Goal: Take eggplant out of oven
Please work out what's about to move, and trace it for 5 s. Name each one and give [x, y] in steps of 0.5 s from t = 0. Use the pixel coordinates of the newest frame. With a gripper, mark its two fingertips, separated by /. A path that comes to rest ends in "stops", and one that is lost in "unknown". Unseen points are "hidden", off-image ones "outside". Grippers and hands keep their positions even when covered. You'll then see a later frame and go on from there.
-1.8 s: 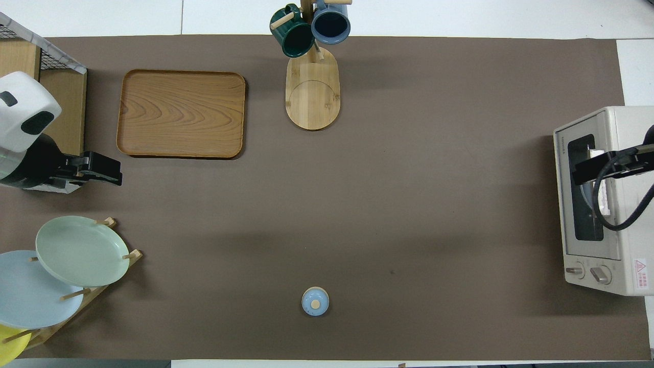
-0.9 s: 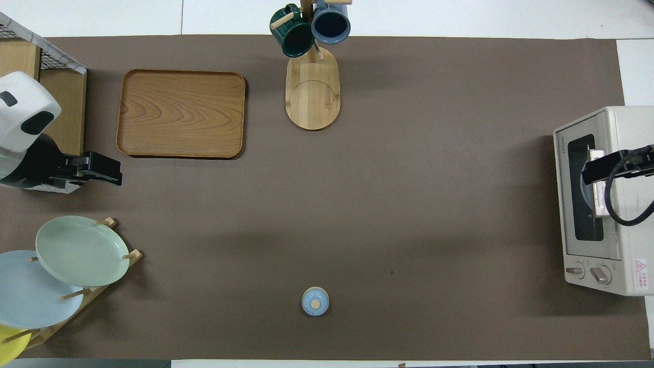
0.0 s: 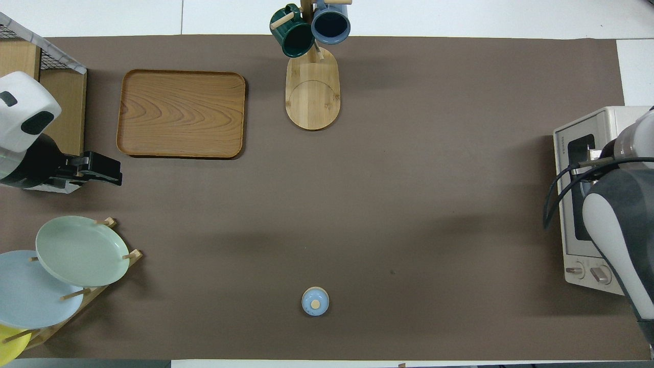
light blue plate: hidden hidden hidden hidden hidden [615, 182] hidden hidden hidden [574, 179] [496, 191]
toaster oven door: [587, 186] [587, 186] [580, 186] [564, 187] [543, 190] [531, 192] stops
robot's right gripper: [589, 176]/[588, 176] [595, 185]/[594, 185] [593, 188]/[593, 188] [533, 190]/[533, 190] [509, 184]/[508, 184] [490, 185]/[489, 185] [488, 180]/[478, 181] [533, 178]/[506, 181] [555, 189]/[531, 191] [536, 190]/[535, 191] [433, 200]/[432, 200]

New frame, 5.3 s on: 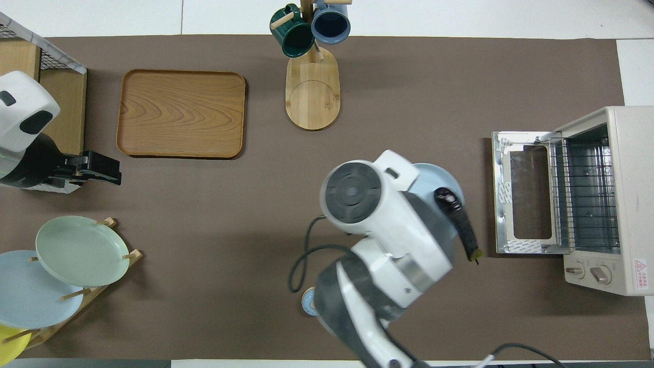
dark purple eggplant: [458, 223] [370, 241] [344, 235] [332, 234] stops
light blue plate: [425, 202] [345, 213] [325, 209] [318, 208] stops
robot's left gripper: [114, 176]/[61, 180] [98, 170]/[44, 175] [97, 167]/[44, 172] [97, 166]/[44, 172] [105, 161]/[53, 178] [125, 156]/[76, 180] [199, 165]/[161, 198] [286, 188]/[262, 223] [317, 205]/[302, 240] [324, 212]/[312, 244] [321, 218]/[315, 234]
robot's right gripper: [349, 219]/[348, 219] [311, 219]/[310, 220] [291, 214]/[290, 214] [287, 201]/[266, 202] [300, 191]/[287, 193] [428, 180]/[428, 180] [487, 201]/[487, 201] [497, 198]/[496, 198] [491, 197]/[491, 197] [481, 195]/[480, 195] [485, 195]/[485, 195]

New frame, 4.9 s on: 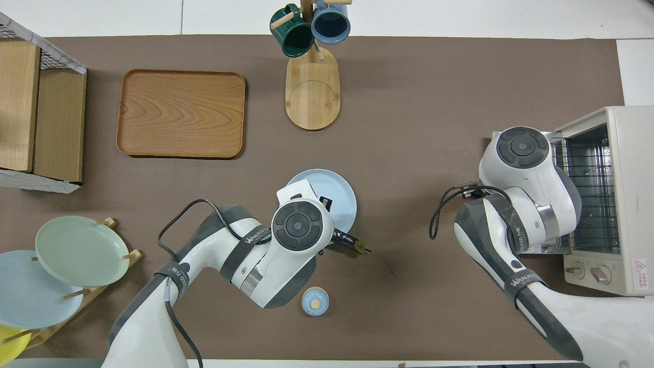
dark purple eggplant: [330, 235] [321, 217] [290, 190] [193, 135] [193, 127] [188, 122] [200, 122] [219, 126] stops
toaster oven door: [529, 192] [530, 192] [533, 191] [586, 186] stops
robot's left gripper: [322, 219]/[316, 235] [313, 202]/[305, 218] [252, 151]/[238, 163] [195, 118]/[179, 124] [193, 107]/[178, 109] [193, 105]/[178, 106] [195, 102]/[161, 104] [150, 98]/[108, 102] [100, 128]/[46, 133] [108, 181]/[55, 187] [96, 177]/[39, 184]
robot's right gripper: [486, 195]/[485, 195] [490, 195]/[489, 195] [521, 184]/[521, 184] [596, 179]/[593, 180] [621, 167]/[580, 178] [640, 166]/[588, 178] [639, 170]/[586, 184] [645, 172]/[591, 183] [639, 172]/[586, 183] [630, 169]/[578, 181] [628, 166]/[575, 179]

